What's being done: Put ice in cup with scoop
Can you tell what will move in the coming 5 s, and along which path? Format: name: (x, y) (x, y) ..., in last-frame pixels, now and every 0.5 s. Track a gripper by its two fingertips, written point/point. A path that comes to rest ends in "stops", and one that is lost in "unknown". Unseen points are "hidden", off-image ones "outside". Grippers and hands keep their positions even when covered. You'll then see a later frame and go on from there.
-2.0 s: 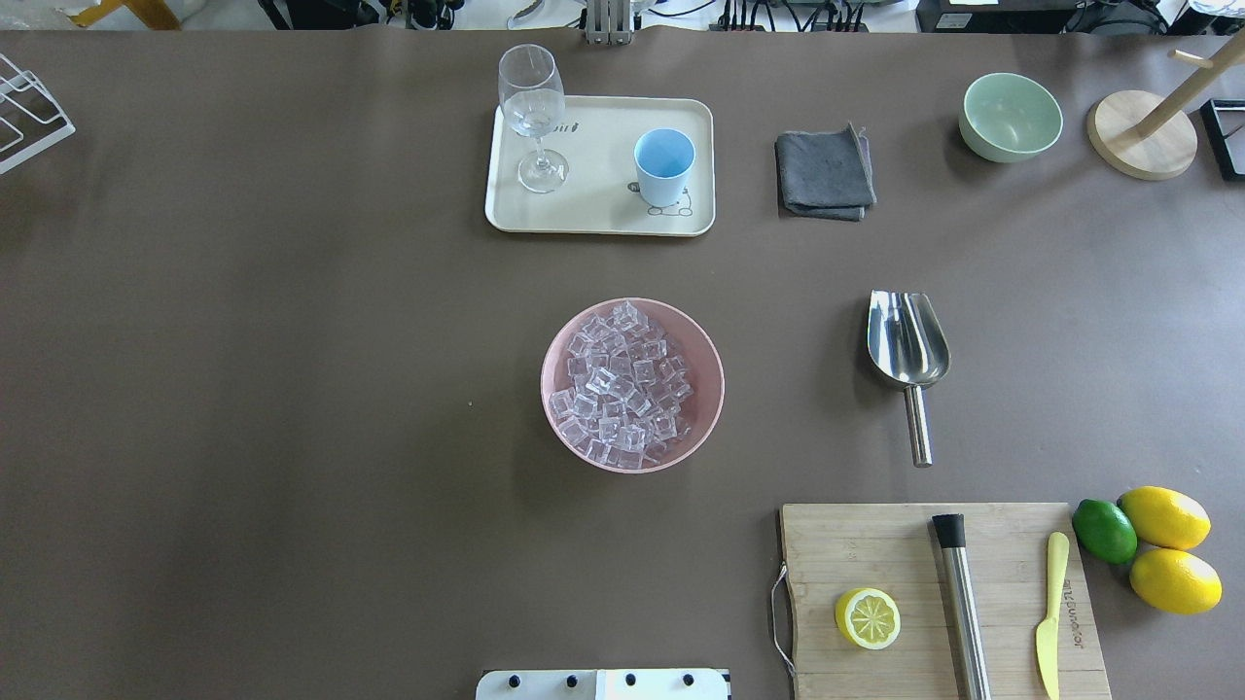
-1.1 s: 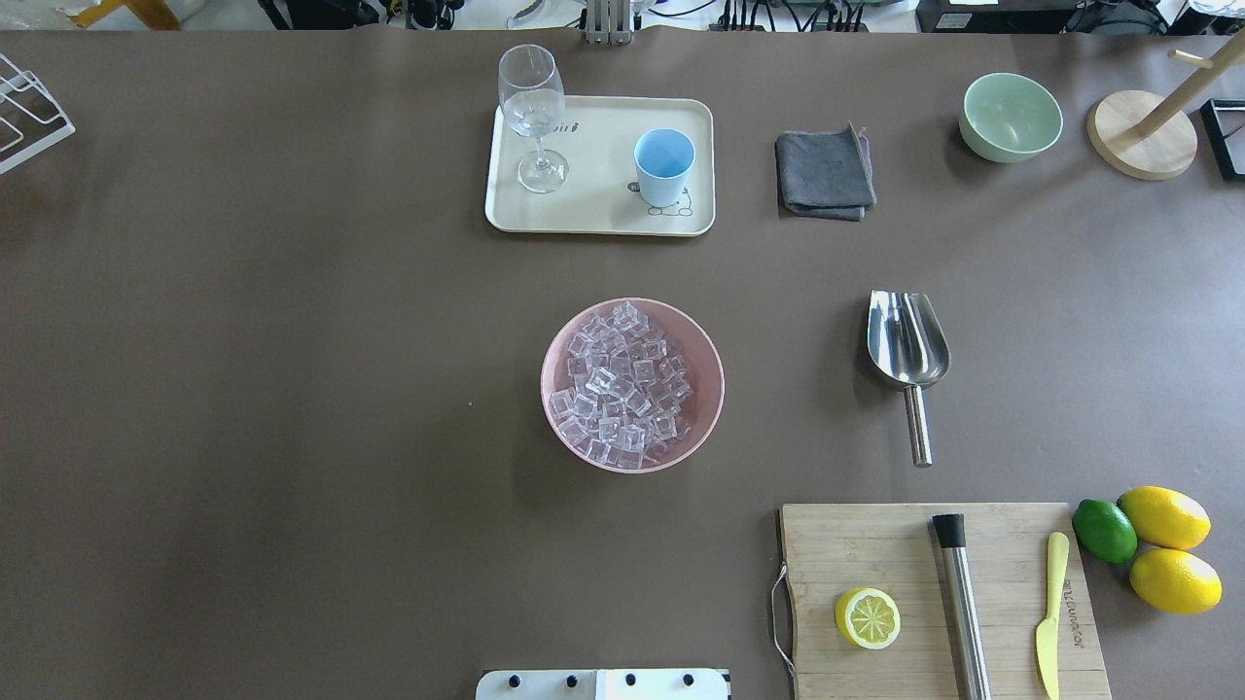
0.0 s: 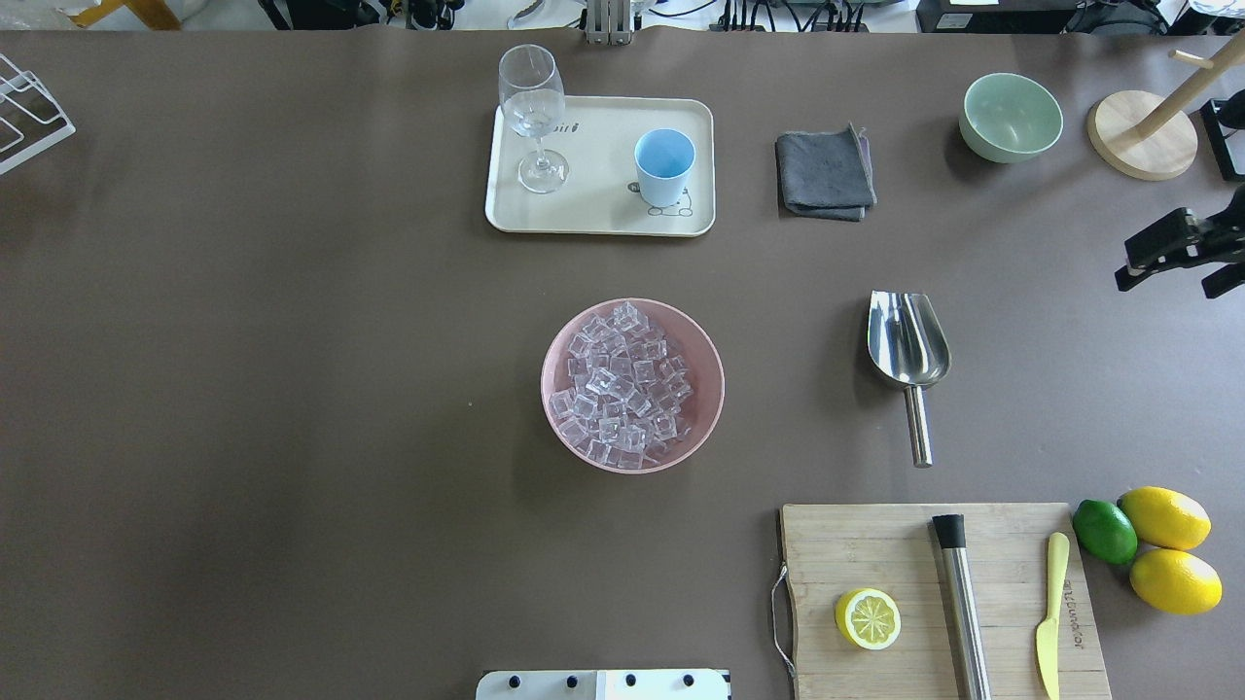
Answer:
metal scoop: (908, 358) (908, 358) (908, 358) (908, 358) (908, 358) (908, 358) (908, 358) (910, 356) (919, 341) (934, 310) (957, 248)
robot's left gripper: outside outside outside (98, 239)/(122, 298) (237, 286)/(246, 352) (338, 322)/(338, 392) (430, 373)/(433, 448) (448, 389)/(453, 464) (462, 349)/(473, 421) (481, 345)/(491, 416) (490, 361)/(499, 432)
robot's right gripper: (1146, 282)/(1228, 287) (989, 347)/(1071, 359) (904, 416)/(982, 428) (883, 438)/(957, 448) (879, 441)/(946, 447) (881, 444)/(942, 449) (886, 447)/(937, 451) (893, 448)/(926, 451) (905, 443)/(922, 445) (936, 397)/(954, 397) (983, 352)/(1000, 348)

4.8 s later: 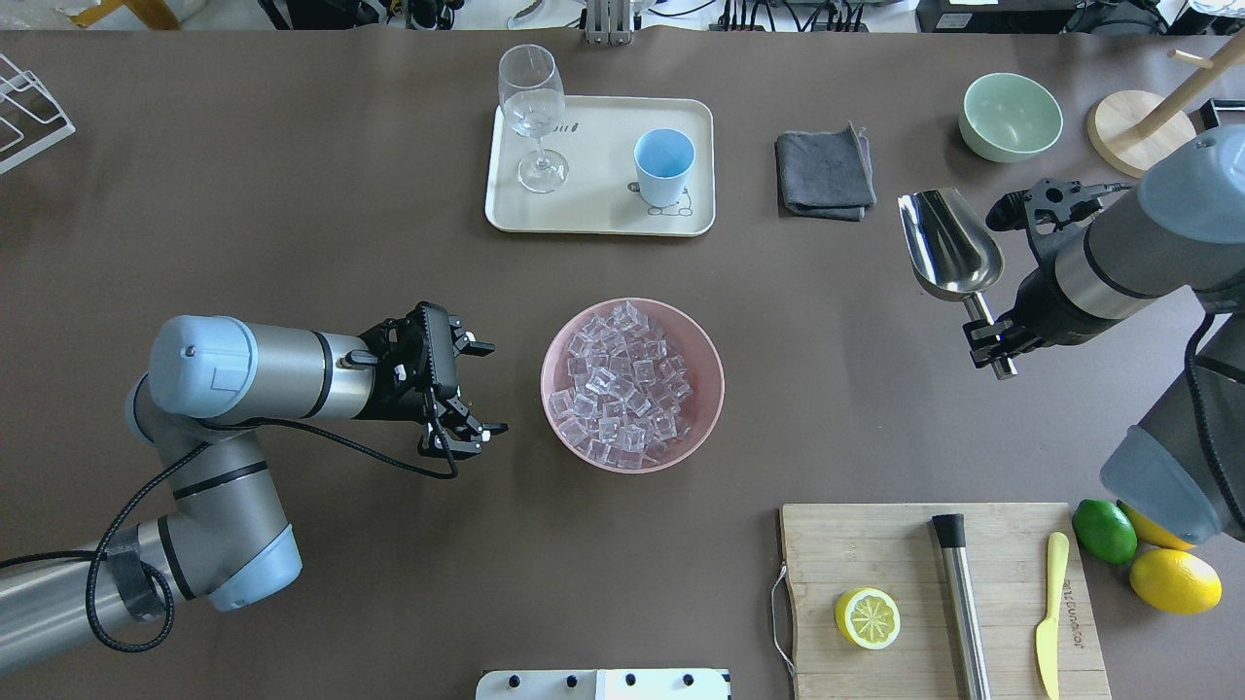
metal scoop: (955, 259) (959, 237) (935, 239) (920, 257) (891, 267) (857, 274) (828, 329) hidden hidden hidden hidden
robot's right gripper: (966, 370)/(984, 367) (989, 337)/(1006, 332) (993, 341)/(1005, 329) (1005, 337)/(1015, 324) (1000, 308)/(1011, 293) (970, 326)/(981, 308) (978, 386)/(989, 366) (918, 410)/(930, 389) (855, 420)/(867, 399) (828, 441)/(840, 420) (808, 466)/(819, 445)

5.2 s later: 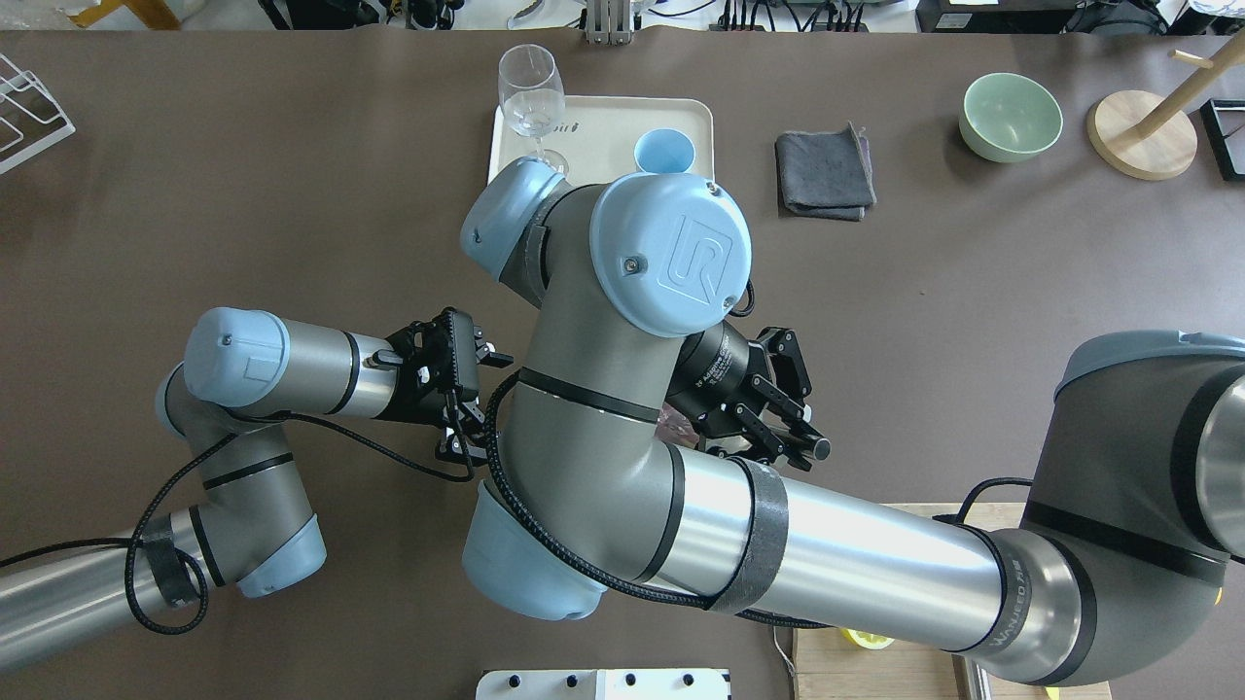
robot's right gripper: (802, 466)/(813, 445) (785, 459)/(796, 440) (768, 453)/(779, 434) (768, 451)/(778, 434) (771, 451)/(780, 434) (785, 456)/(793, 438) (782, 456)/(790, 439) (785, 458)/(792, 440) (779, 457)/(786, 440) (772, 454)/(778, 437) (782, 459)/(787, 441)

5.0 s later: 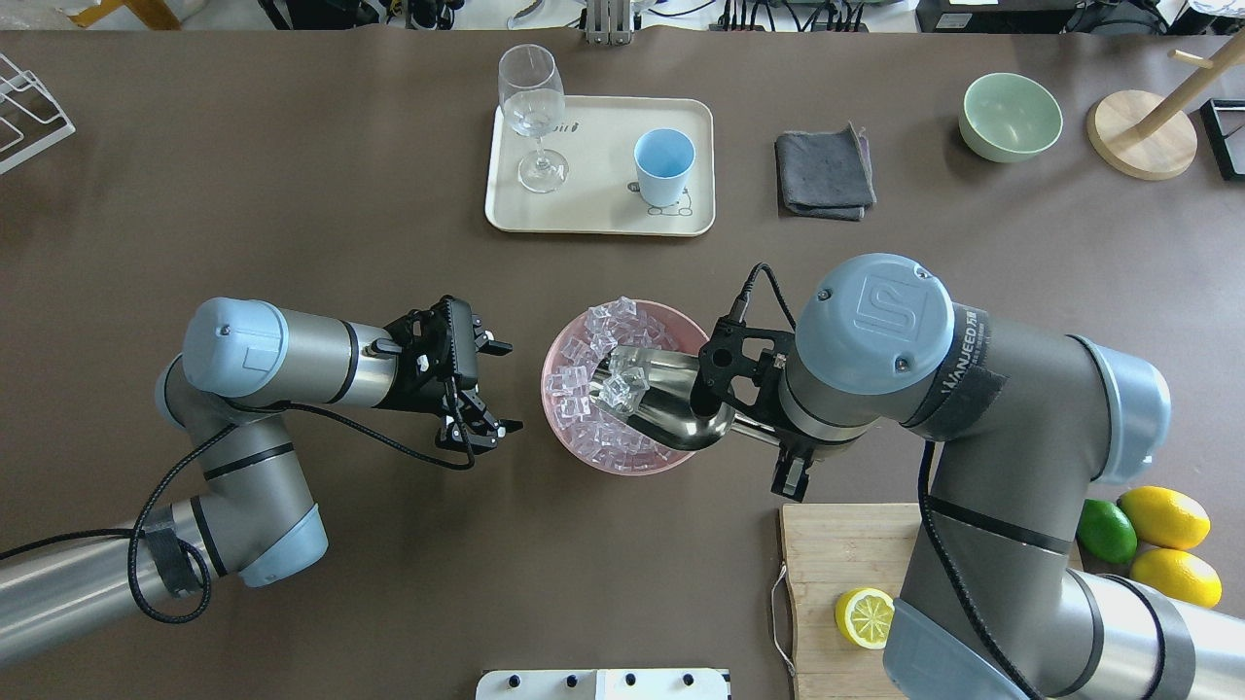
metal scoop: (665, 401) (667, 393) (698, 315) (723, 263) (716, 235) (701, 210) (689, 192) (682, 179) (676, 173) stops
clear ice cubes: (621, 381) (621, 377) (660, 303) (704, 265) (701, 233) (688, 201) (678, 180) hidden hidden hidden hidden
robot's right gripper: (782, 459)/(788, 441) (783, 450)/(789, 431) (793, 406)/(803, 389) (786, 374)/(801, 362) (769, 325)/(785, 317) (727, 282)/(744, 277) (712, 279)/(730, 277) (696, 244)/(716, 244) (681, 237)/(701, 239) (682, 249)/(701, 252) (676, 249)/(695, 253)

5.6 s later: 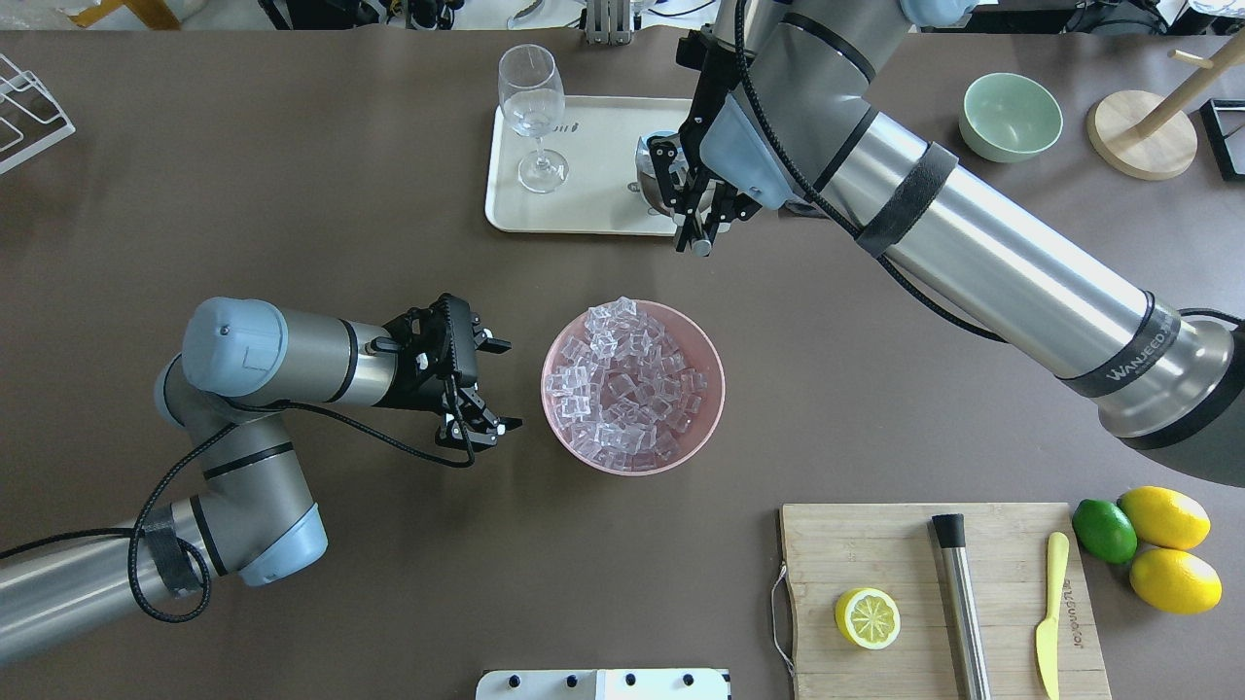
metal scoop: (671, 183) (673, 181) (711, 178) (783, 169) (838, 172) (896, 264) (915, 309) (916, 323) (915, 335) (910, 343) (901, 348)
robot's left gripper: (503, 352)/(510, 421) (502, 352)/(510, 421) (501, 347)/(509, 417) (502, 346)/(510, 415) (502, 340)/(510, 410) (499, 330)/(508, 400) (480, 305)/(494, 374) (454, 288)/(472, 358) (407, 267)/(429, 338) (336, 236)/(364, 306) (233, 193)/(268, 259)
robot's right gripper: (675, 250)/(694, 253) (675, 250)/(694, 253) (730, 263)/(750, 263) (820, 261)/(839, 260) (887, 287)/(907, 285) (921, 379)/(942, 379) (938, 424)/(958, 422) (923, 421)/(941, 421) (913, 430)/(930, 430) (909, 441)/(926, 441) (904, 442)/(921, 442)

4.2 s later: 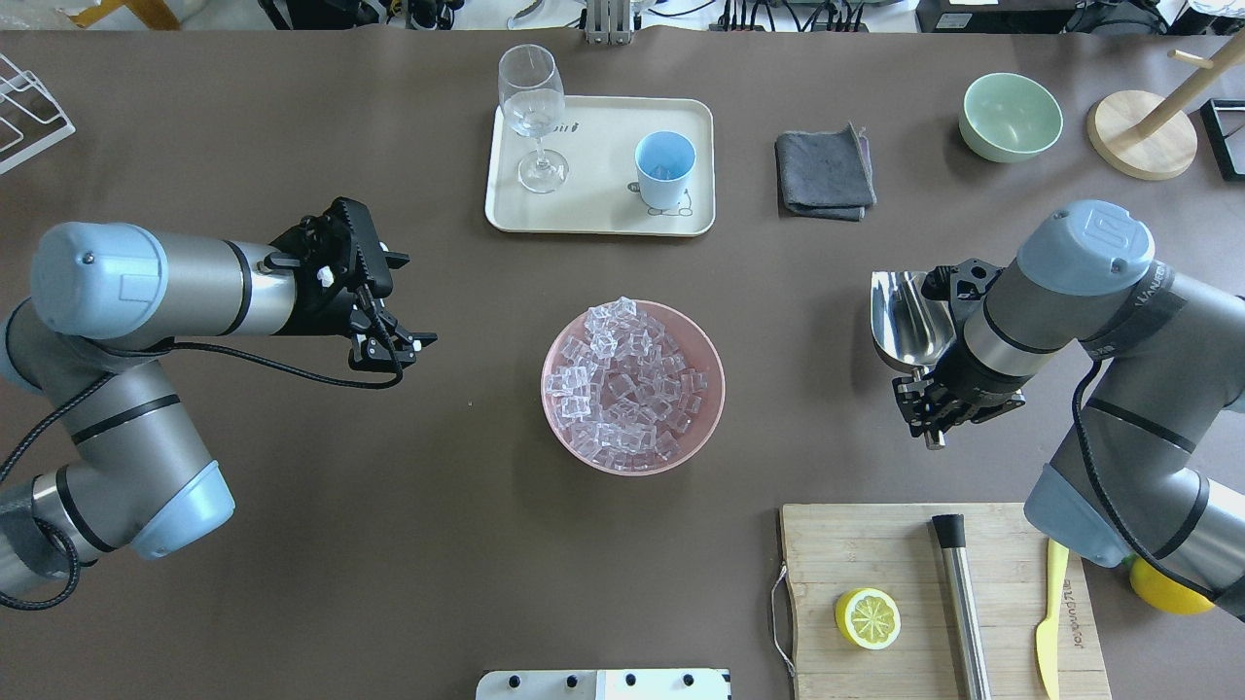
robot's left gripper: (378, 254)/(402, 324) (287, 216)/(319, 284) (174, 183)/(214, 246) (26, 182)/(76, 234) outside outside outside outside outside stops
robot's right gripper: (911, 436)/(928, 436) (908, 442)/(925, 443) (899, 441)/(917, 441) (872, 439)/(941, 438) (868, 433)/(942, 433) (911, 374)/(985, 373) (1042, 322)/(1117, 311) (1236, 295)/outside outside outside outside

